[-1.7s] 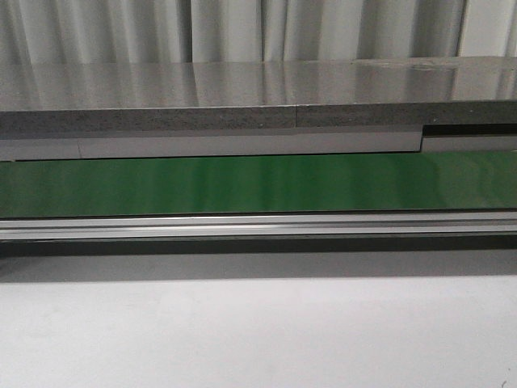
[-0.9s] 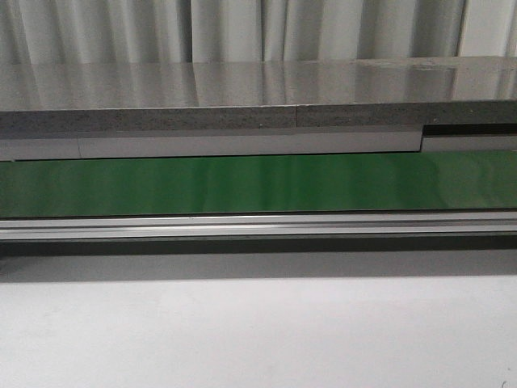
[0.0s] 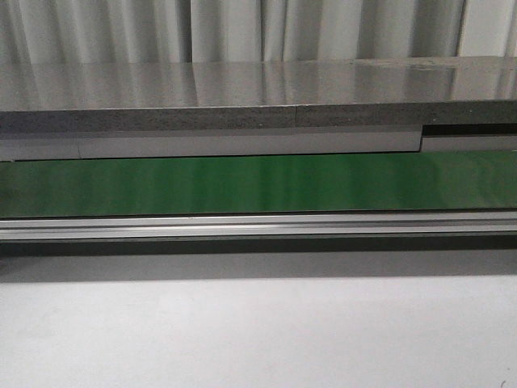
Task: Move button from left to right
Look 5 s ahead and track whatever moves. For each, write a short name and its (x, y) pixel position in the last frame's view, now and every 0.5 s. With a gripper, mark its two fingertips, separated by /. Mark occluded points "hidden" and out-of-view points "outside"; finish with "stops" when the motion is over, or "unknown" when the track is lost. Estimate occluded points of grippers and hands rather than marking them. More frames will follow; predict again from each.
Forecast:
black push button with yellow cap: hidden (2, 167) (11, 171) (42, 173) (72, 175) (104, 175) (139, 174) (174, 173) (205, 173) (233, 172) (264, 172)

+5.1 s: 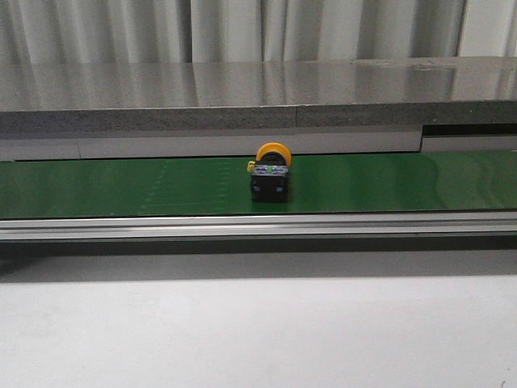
black push button with yellow cap: (271, 171) (302, 171) (337, 170) (365, 170) (396, 169) (397, 169) hidden hidden hidden hidden hidden
robot's right gripper: outside outside (410, 100)/(471, 110) (363, 147)/(417, 154) (361, 174)/(412, 180) (369, 175)/(407, 179) (485, 100)/outside outside outside outside outside

